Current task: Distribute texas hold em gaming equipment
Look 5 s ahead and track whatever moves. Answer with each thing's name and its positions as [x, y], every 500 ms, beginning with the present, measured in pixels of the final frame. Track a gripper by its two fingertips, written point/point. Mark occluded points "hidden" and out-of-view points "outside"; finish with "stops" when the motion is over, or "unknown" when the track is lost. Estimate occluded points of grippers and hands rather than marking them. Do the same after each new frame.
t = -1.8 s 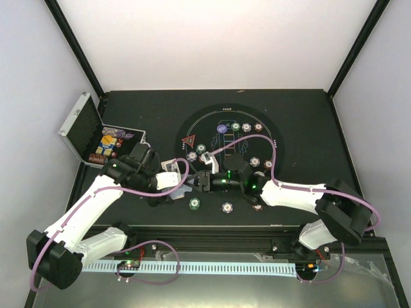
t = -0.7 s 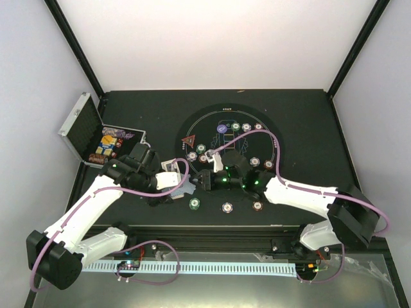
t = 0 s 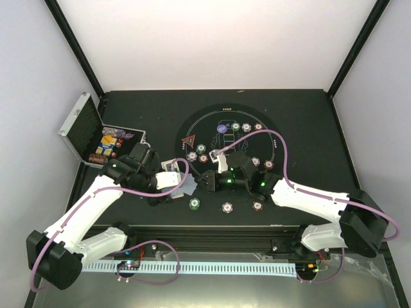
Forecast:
blue-backed playing card: [186, 182] [185, 181] [182, 178] [184, 163] [185, 147] [186, 138] stops
right gripper: [196, 179]/[197, 181] [196, 178]/[196, 180] [191, 175]/[192, 177] [193, 160]/[194, 162] [193, 143]/[194, 145] [197, 131]/[200, 136] [193, 147]/[196, 153] [187, 166]/[190, 172] [180, 181]/[184, 187] stops

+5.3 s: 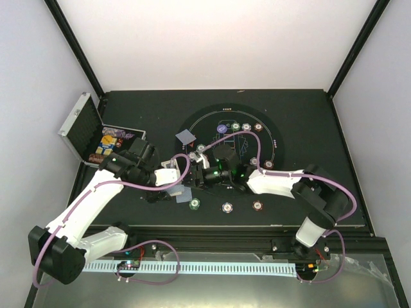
blue-backed playing card: [173, 185] [173, 185] [173, 185] [173, 185] [174, 185] [175, 185] [179, 185] [183, 183] [195, 169] [212, 139] [225, 111]
right gripper: [184, 178]/[186, 183] [179, 182]/[182, 186] [179, 181]/[182, 185] [179, 181]/[181, 185] [179, 181]/[181, 184] [179, 182]/[180, 184] [183, 180]/[184, 182] [187, 178]/[188, 180] [198, 167]/[199, 169] [215, 137]/[216, 139] [226, 108]/[227, 111]

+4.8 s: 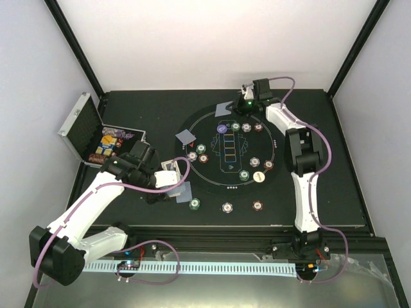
blue-backed playing card: [224, 109] [226, 114] [228, 118] stops
right gripper: [226, 107]/[227, 109] [226, 109]/[229, 114] [226, 112]/[231, 118] [203, 147]/[207, 153] [181, 180]/[183, 186] [178, 183]/[181, 189] [175, 187]/[178, 191] [172, 191]/[175, 194] stops

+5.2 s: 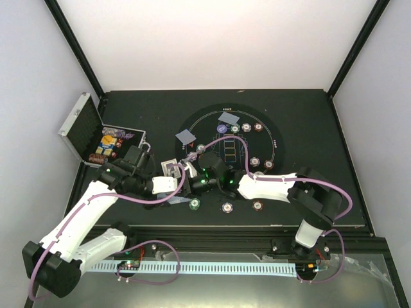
blue-backed playing card: [175, 194] [175, 194] [176, 193] [178, 192] [182, 189] [191, 184] [210, 175] [229, 165] [235, 166] stops
right gripper: [173, 191]/[175, 194] [176, 189]/[178, 192] [177, 189]/[179, 191] [178, 189]/[179, 191] [181, 189]/[182, 191] [190, 186]/[191, 188] [210, 176]/[211, 177] [230, 165]/[230, 167] [234, 166]/[235, 168] [232, 162]/[233, 165] [230, 157]/[233, 163]

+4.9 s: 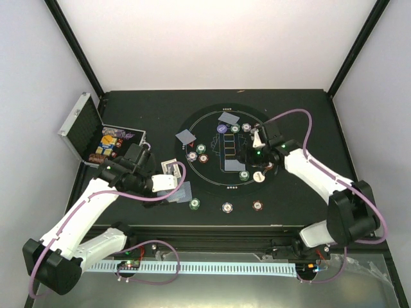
blue-backed playing card: [175, 191] [175, 191] [175, 191] [175, 190] [179, 185] [188, 177] [200, 168] [196, 146] [185, 139] [179, 137] [177, 136]
right gripper: [235, 155]/[238, 161] [194, 172]/[197, 179] [178, 181]/[181, 187] [177, 186]/[178, 190] [180, 186]/[180, 187] [188, 179]/[189, 180] [199, 169]/[200, 171] [196, 145]/[196, 147] [184, 136]/[185, 138] [192, 133]/[196, 137] [195, 169]/[200, 176]

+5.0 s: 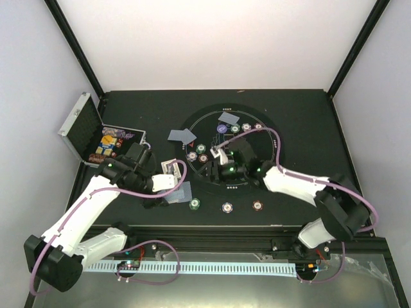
blue-backed playing card: [173, 191] [174, 189] [174, 190] [174, 190] [175, 190] [175, 189] [175, 187] [176, 187] [177, 187] [180, 186] [184, 183]
right gripper: [195, 173]/[200, 180] [178, 188]/[182, 192] [176, 186]/[179, 191] [178, 186]/[181, 191] [179, 187]/[182, 192] [177, 190]/[181, 193] [172, 192]/[175, 195] [176, 191]/[178, 193] [182, 189]/[182, 191] [187, 186]/[188, 188] [192, 184]/[193, 185]

